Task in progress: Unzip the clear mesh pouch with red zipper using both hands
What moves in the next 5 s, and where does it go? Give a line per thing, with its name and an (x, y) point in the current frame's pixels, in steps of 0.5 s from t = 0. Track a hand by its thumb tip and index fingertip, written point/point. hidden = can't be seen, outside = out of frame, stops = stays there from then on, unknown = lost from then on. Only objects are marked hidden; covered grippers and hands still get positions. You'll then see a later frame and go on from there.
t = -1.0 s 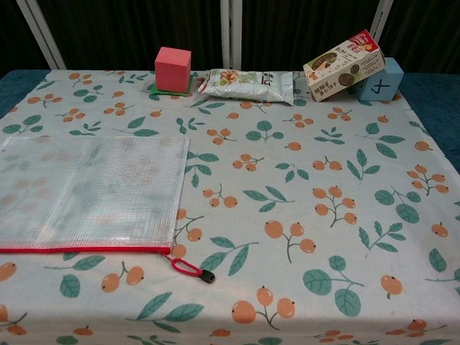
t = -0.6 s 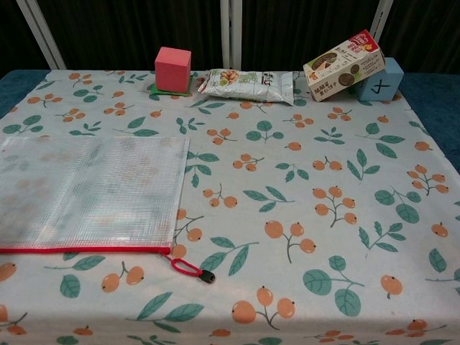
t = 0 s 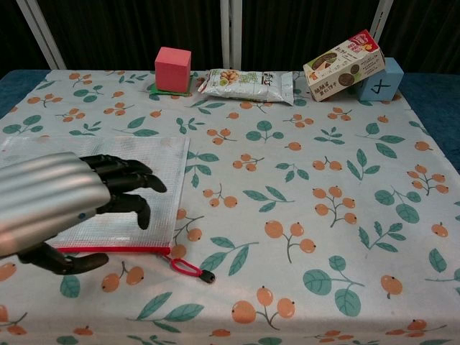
clear mesh pouch with red zipper: (72, 193) (72, 193) (72, 193) (72, 193) (72, 192) (71, 187) (64, 175) (57, 161) (55, 157) (55, 156) (57, 152)
left robot hand: (107, 258)/(144, 227) (172, 270)/(192, 247) (170, 272)/(180, 257) (175, 271)/(182, 261) (178, 264)/(181, 258) (166, 230)/(166, 224) (127, 169)/(124, 162) (103, 134)/(101, 126) (96, 125)/(94, 117) (96, 122)/(94, 114) (87, 117)/(85, 109)
right robot hand: outside outside outside outside outside outside (365, 114)/(298, 20) (214, 143)/(144, 75) (142, 144)/(112, 119) (115, 136)/(101, 115) (101, 124)/(93, 105)

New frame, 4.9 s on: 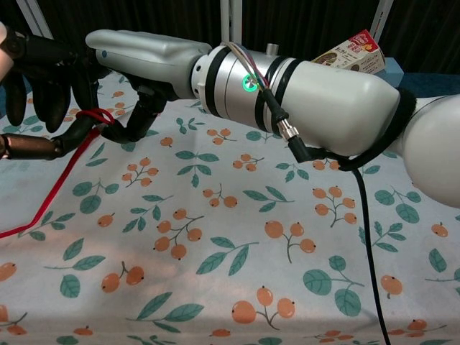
clear mesh pouch with red zipper: (55, 155) (65, 141) (83, 126) (98, 111) (115, 93) (137, 73) (159, 65) (177, 59) (191, 59) (217, 83) (244, 163)
left robot hand: (90, 118)/(88, 109) (75, 116)/(73, 108) (73, 116)/(71, 109) (78, 121)/(73, 116) (85, 134)/(79, 129) (86, 157)/(81, 153) (91, 185)/(88, 179) (90, 198)/(87, 191) (86, 196)/(83, 190) (75, 201)/(76, 139) (8, 164)/(0, 111)
right robot hand: (103, 132)/(93, 110) (96, 96)/(91, 84) (96, 65)/(93, 50) (102, 43)/(103, 30) (107, 19)/(109, 7) (117, 0)/(115, 0) outside outside outside outside (283, 103)/(280, 91)

